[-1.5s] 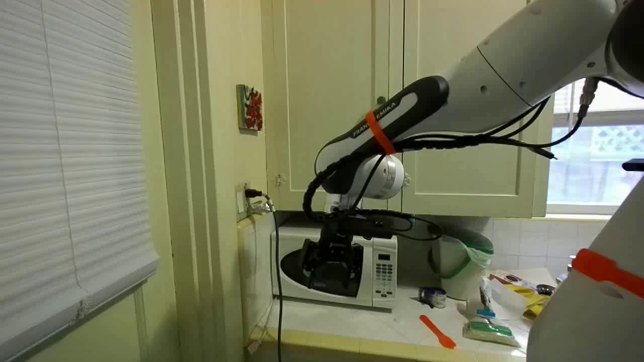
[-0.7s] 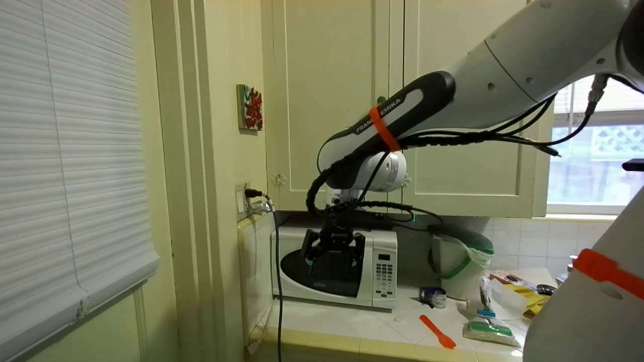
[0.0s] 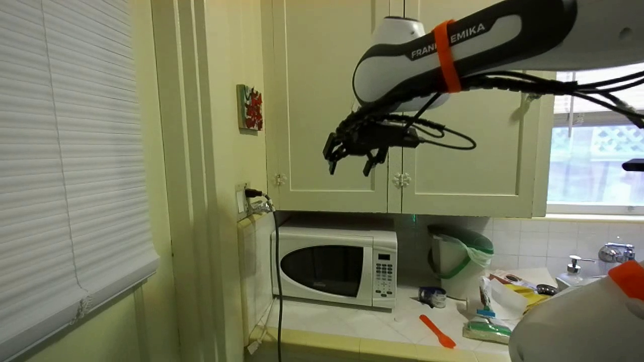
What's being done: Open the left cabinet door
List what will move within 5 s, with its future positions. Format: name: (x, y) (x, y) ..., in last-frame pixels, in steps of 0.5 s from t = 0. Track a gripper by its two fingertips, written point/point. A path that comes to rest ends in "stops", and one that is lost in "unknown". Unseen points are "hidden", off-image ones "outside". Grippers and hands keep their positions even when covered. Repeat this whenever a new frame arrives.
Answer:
gripper: (364, 175)/(333, 174) (397, 132)/(366, 131) (397, 131)/(366, 130) (402, 106)/(374, 102) (396, 99)/(370, 96) (389, 96)/(372, 95) (395, 97)/(369, 95) (387, 101)/(372, 100) (385, 101)/(376, 101) (383, 99)/(373, 100) (378, 99)/(368, 100)

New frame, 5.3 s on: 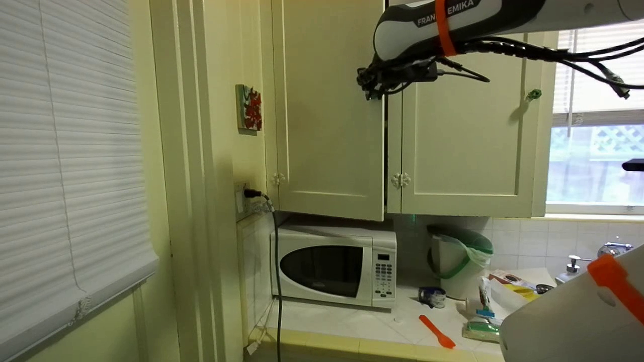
cream cabinet door with green knob: (329, 108) (327, 109) (323, 110) (319, 111) stops
gripper: (377, 98)/(367, 99) (371, 96)/(360, 96) (363, 94)/(353, 94) (349, 92)/(339, 91) (308, 141)/(299, 140) (300, 152)/(291, 152) (304, 148)/(295, 147) (330, 123)/(317, 120) (378, 109)/(352, 107) (381, 111)/(359, 108) (366, 114)/(347, 108)

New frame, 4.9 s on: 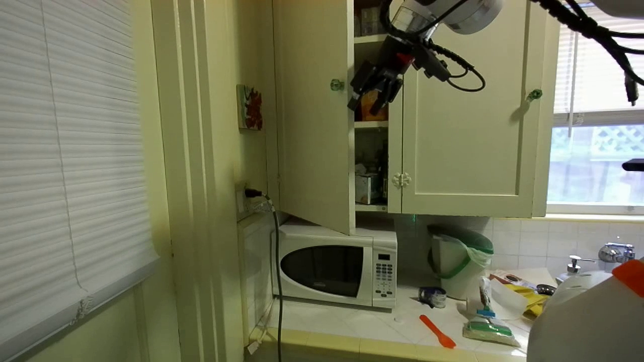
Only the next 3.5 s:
cream cabinet door with green knob: (315, 112) (312, 112) (307, 113) (295, 114) (285, 117) stops
gripper: (370, 115)/(351, 110) (354, 111)/(337, 104) (341, 115)/(325, 108) (313, 118)/(295, 110) (292, 116)/(272, 104) (296, 108)/(274, 93) (322, 88)/(297, 66) (353, 88)/(325, 73)

